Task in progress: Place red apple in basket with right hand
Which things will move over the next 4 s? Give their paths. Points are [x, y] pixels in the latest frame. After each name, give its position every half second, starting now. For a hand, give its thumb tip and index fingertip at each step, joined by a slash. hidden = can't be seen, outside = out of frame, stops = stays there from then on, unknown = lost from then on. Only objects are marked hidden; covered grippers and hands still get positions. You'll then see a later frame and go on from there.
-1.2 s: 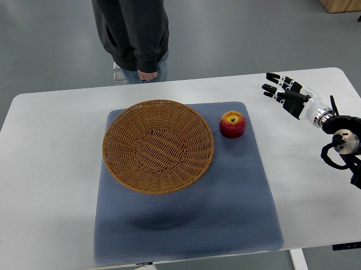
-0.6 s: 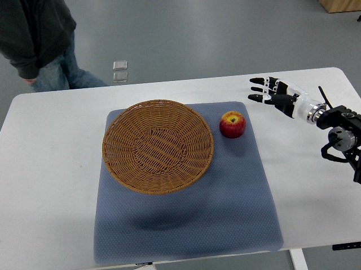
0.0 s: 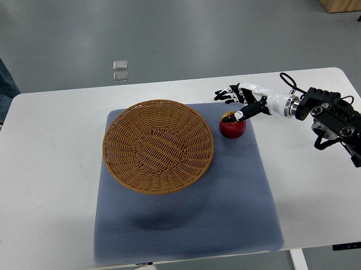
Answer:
red apple: [232, 124] [232, 124] [232, 124] [226, 110] [193, 78] [152, 133] [153, 141] [153, 148] [153, 150]
black and white robot hand: [222, 120]/[215, 98] [227, 127]/[217, 107] [232, 134]/[219, 115] [224, 120]/[214, 101] [192, 89]/[178, 67] [154, 145]/[134, 127] [152, 147]/[131, 128] [150, 148]/[128, 129] [198, 103]/[194, 86]

